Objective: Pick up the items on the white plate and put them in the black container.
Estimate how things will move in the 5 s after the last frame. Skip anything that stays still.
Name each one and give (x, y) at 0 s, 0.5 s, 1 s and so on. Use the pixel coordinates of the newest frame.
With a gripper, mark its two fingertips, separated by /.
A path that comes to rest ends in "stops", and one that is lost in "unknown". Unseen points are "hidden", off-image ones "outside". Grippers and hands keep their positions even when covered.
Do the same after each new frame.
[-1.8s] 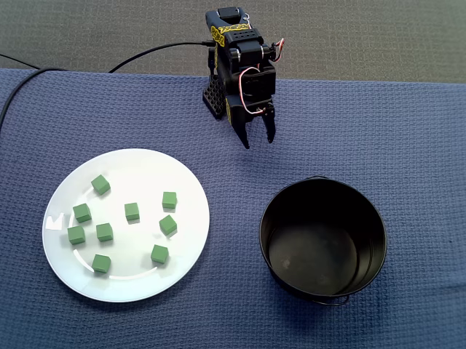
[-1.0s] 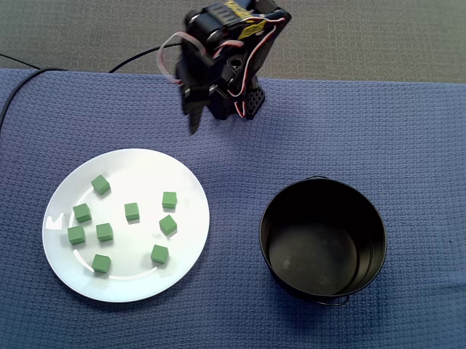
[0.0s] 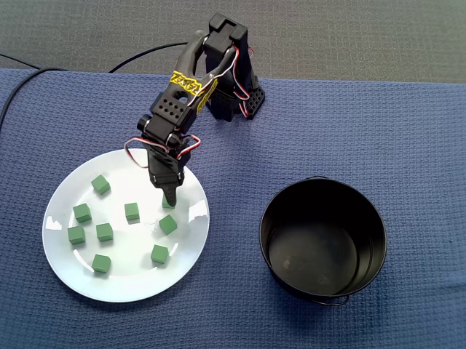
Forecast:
green cube: (169, 200) (169, 199) (169, 196) (184, 193) (261, 218) (295, 230) (300, 234) (305, 237) stops
gripper: (171, 179)/(171, 193) (172, 189)/(172, 202) (170, 191)/(170, 193) (181, 177)/(181, 179) (279, 209)/(281, 211) (295, 226)/(296, 228) (294, 214)/(314, 227) (158, 196)/(164, 214) (150, 206)/(159, 225) (158, 216)/(170, 235) (157, 217)/(168, 233)

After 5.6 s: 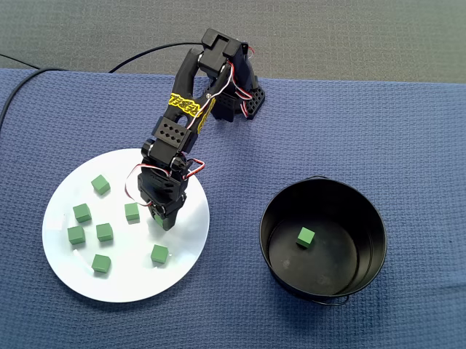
green cube: (162, 218) (242, 201) (304, 211) (322, 233) (329, 240) stops
gripper: (156, 221)/(157, 223) (176, 202)/(177, 204) (299, 217)/(301, 219) (313, 237)/(319, 239) (260, 212)/(275, 225) (126, 191)/(121, 210) (135, 204)/(132, 224) (131, 196)/(129, 213) (129, 199)/(127, 215) (132, 201)/(130, 215) (129, 203)/(129, 205)

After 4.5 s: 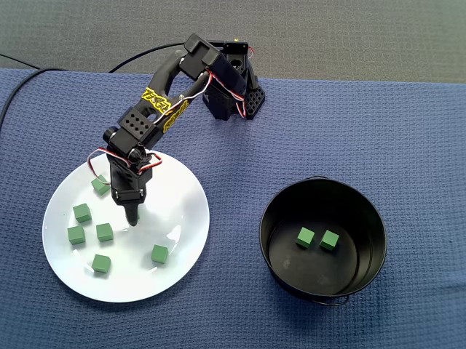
green cube: (132, 212) hidden (263, 194) (294, 213) (315, 237) (315, 244) stops
gripper: (132, 201)/(130, 215) (129, 203)/(129, 205) (164, 190)/(165, 191) (305, 214)/(307, 215) (310, 221)/(321, 228) (244, 191)/(254, 207) (114, 158)/(98, 170) (107, 168)/(90, 179) (111, 177)/(95, 189) (113, 179)/(99, 189) (114, 180)/(106, 187)

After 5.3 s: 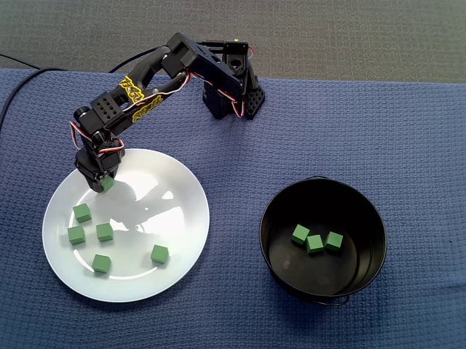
green cube: (106, 182) (87, 173) (297, 204) (320, 218) (323, 219) stops
green cube: (159, 254) (159, 254) (159, 254) (159, 254) (159, 254) (159, 254) (159, 254) (159, 254) (159, 254) (201, 241) (271, 219)
gripper: (112, 181)/(110, 183) (90, 173)/(88, 175) (284, 205)/(286, 206) (313, 220)/(319, 223) (297, 201)/(310, 210) (165, 222)/(156, 237) (155, 233)/(145, 249) (163, 242)/(154, 259) (165, 245)/(162, 251) (160, 246)/(159, 248) (242, 195)/(243, 196)

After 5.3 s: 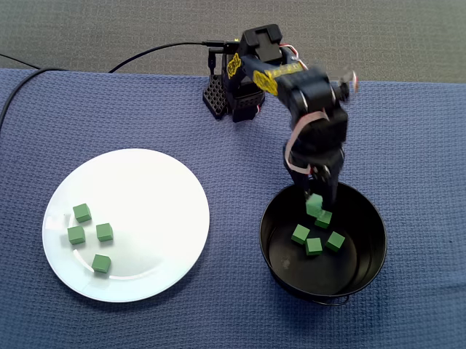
green cube: (314, 205) (307, 218) (304, 222) stops
green cube: (104, 232) (104, 232) (104, 232) (104, 232) (104, 231) (102, 229) (76, 214) (235, 196) (307, 208) (307, 212) (307, 212)
gripper: (307, 202)/(310, 203) (299, 199)/(314, 209) (170, 177)/(177, 192) (105, 204)/(106, 219) (101, 221)/(103, 236) (98, 223)/(99, 234) (83, 221)/(83, 223) (255, 200)/(257, 202) (297, 200)/(301, 202) (261, 188)/(272, 200) (87, 150)/(63, 159)

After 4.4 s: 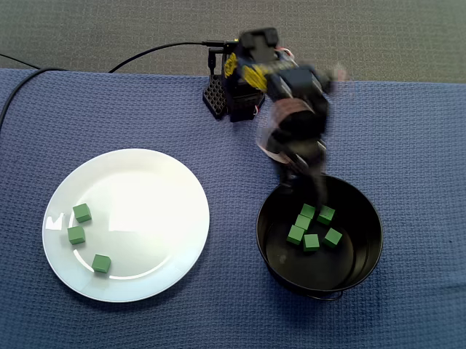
green cube: (82, 213) (82, 213) (82, 213) (87, 210) (92, 206) (93, 204) (93, 203) (129, 178) (189, 138) (222, 182) (254, 226)
gripper: (290, 193)/(306, 208) (102, 150)/(84, 160) (99, 178)/(72, 189) (111, 197)/(87, 210) (110, 199)/(99, 205) (105, 198)/(101, 200) (103, 196)/(99, 198) (101, 197)/(99, 198) (183, 138)/(183, 138) (307, 199)/(310, 199) (289, 230)/(298, 234)

